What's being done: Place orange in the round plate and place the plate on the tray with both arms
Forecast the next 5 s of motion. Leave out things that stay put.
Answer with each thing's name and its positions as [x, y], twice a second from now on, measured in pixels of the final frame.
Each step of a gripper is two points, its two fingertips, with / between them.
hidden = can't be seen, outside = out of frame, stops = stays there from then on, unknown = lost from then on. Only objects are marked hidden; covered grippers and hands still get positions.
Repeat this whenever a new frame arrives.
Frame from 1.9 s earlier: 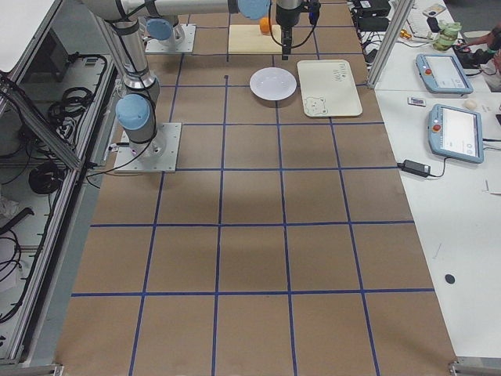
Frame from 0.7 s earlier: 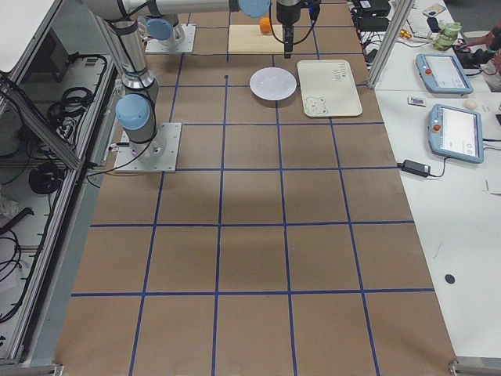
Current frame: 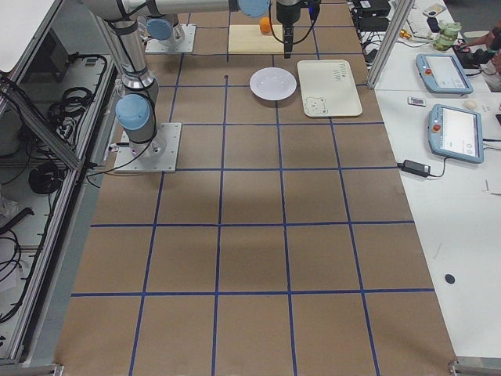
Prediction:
orange: [265, 25] [265, 25] [265, 25] [265, 25] [265, 25] [265, 25] [265, 25] [268, 25] [271, 24] [274, 24] [278, 42]
robot's left gripper: outside outside outside outside/[275, 1] outside/[276, 9] [271, 10]/[270, 19] [269, 16]/[268, 25] [270, 17]/[269, 26] [270, 19]/[269, 27] [277, 17]/[277, 24] [281, 33]/[283, 40]

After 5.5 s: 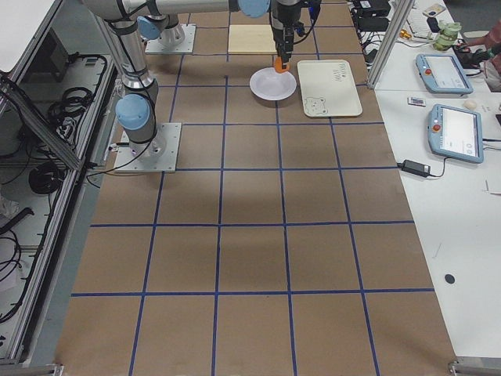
orange: [281, 65] [273, 78] [272, 81] stops
robot's left gripper: [282, 59]/[286, 66] [275, 73]/[278, 81] [271, 74]/[274, 84] [279, 45]/[283, 55] [281, 5]/[282, 15] outside/[272, 7] outside/[265, 1] outside outside stops
robot's right gripper: [288, 41]/[288, 57] [289, 41]/[289, 57] [289, 40]/[289, 57] [290, 41]/[290, 58] [294, 36]/[292, 57] [297, 55]/[293, 77] [286, 73]/[282, 93] [278, 82]/[275, 101] [275, 83]/[272, 102] stops

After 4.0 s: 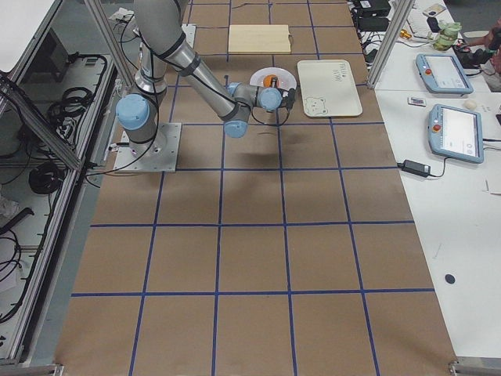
orange: [271, 82] [271, 82] [271, 82] [271, 82] [273, 80] [280, 74] [294, 71] [312, 70] [327, 71] [328, 76] [329, 78]
white round plate: [273, 83] [273, 83] [273, 83] [273, 83] [275, 81] [282, 76] [295, 73] [314, 73] [329, 74] [331, 79] [332, 81]
robot's right gripper: [275, 83]/[272, 102] [275, 80]/[272, 99] [275, 81]/[271, 98] [274, 84]/[271, 98] [273, 90]/[272, 93] [277, 88]/[277, 90] [295, 81]/[294, 83] [323, 82]/[322, 84] [328, 85]/[327, 87] [331, 87]/[329, 92] [336, 81]/[332, 97]

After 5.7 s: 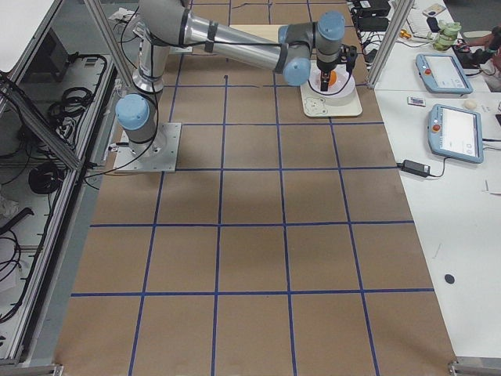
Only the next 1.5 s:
robot's right gripper: [327, 70]/[324, 89] [296, 45]/[296, 63] [281, 39]/[281, 55] [279, 38]/[280, 53]

